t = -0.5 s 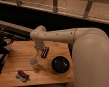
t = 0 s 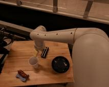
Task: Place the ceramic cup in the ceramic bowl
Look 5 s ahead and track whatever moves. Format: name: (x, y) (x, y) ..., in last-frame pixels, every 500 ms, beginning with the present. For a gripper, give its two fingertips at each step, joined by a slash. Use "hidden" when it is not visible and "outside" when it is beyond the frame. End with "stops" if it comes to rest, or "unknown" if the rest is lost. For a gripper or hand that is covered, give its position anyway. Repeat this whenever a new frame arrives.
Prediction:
robot's right gripper: (35, 57)/(44, 49) (35, 57)/(44, 49) (35, 57)/(44, 49) (35, 57)/(44, 49) (35, 58)/(44, 49) (34, 58)/(43, 50) (34, 58)/(42, 50) (33, 59)/(42, 50) (33, 59)/(42, 50) (33, 62)/(41, 54) (33, 62)/(40, 55)

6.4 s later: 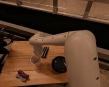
white cup: (36, 61) (36, 60) (37, 59) (42, 59) (48, 59) (53, 59) (56, 60) (57, 61) (57, 61) (58, 60) (58, 60)
robot's right gripper: (38, 59)/(39, 58) (39, 58)/(40, 57) (40, 58)/(41, 56) (44, 53)/(45, 52) (55, 54)/(56, 53) (58, 57)/(60, 56) (59, 58)/(60, 57) (59, 59)/(61, 58) (59, 60)/(61, 59) (59, 59)/(62, 58) (59, 60)/(65, 57)

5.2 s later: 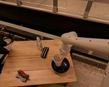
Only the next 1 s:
white cup: (58, 60) (59, 61) (60, 62)

